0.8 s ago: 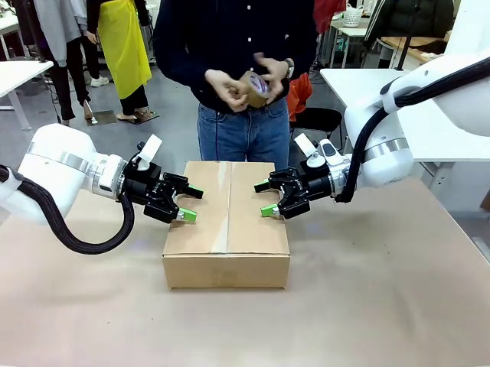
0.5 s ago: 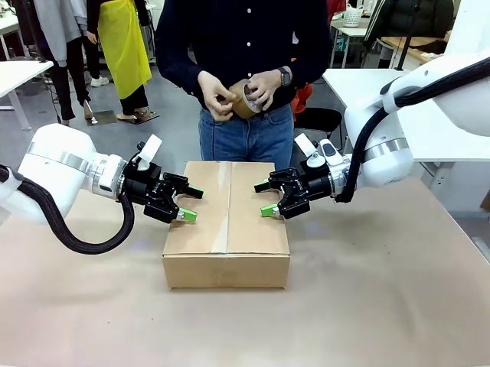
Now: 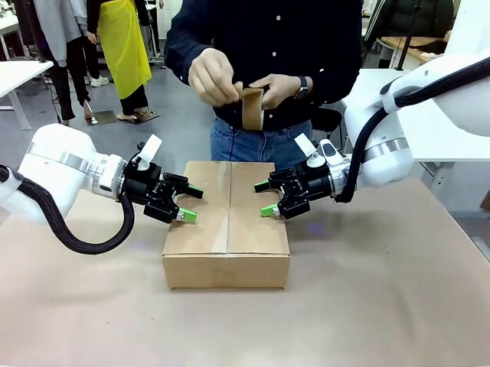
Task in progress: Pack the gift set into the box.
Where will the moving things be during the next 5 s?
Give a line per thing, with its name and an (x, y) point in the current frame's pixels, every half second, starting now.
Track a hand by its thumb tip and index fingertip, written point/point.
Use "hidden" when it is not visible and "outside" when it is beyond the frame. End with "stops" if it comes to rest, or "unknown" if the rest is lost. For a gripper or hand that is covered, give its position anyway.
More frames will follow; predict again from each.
brown packing tape roll: (253, 109) (246, 119) (240, 129) (234, 140) (233, 140) (232, 140) (232, 140) (236, 143) (242, 147) (256, 154) (269, 167)
hand on the left: (239, 94)/(236, 100) (237, 154)/(232, 163) (235, 215)/(229, 225) (234, 275)/(225, 287) (254, 265)/(231, 282) (263, 241)/(236, 270) (259, 202)/(237, 248) (258, 174)/(239, 215) (256, 152)/(241, 186) (252, 152)/(244, 168) (220, 162)/(219, 174)
hand on the right: (250, 85)/(260, 103) (244, 99)/(254, 116) (238, 113)/(248, 129) (232, 127)/(241, 142) (231, 127)/(241, 143) (230, 128)/(240, 143) (230, 130)/(240, 144) (236, 135)/(243, 148) (242, 140)/(248, 153) (248, 147)/(261, 159) (260, 157)/(274, 169)

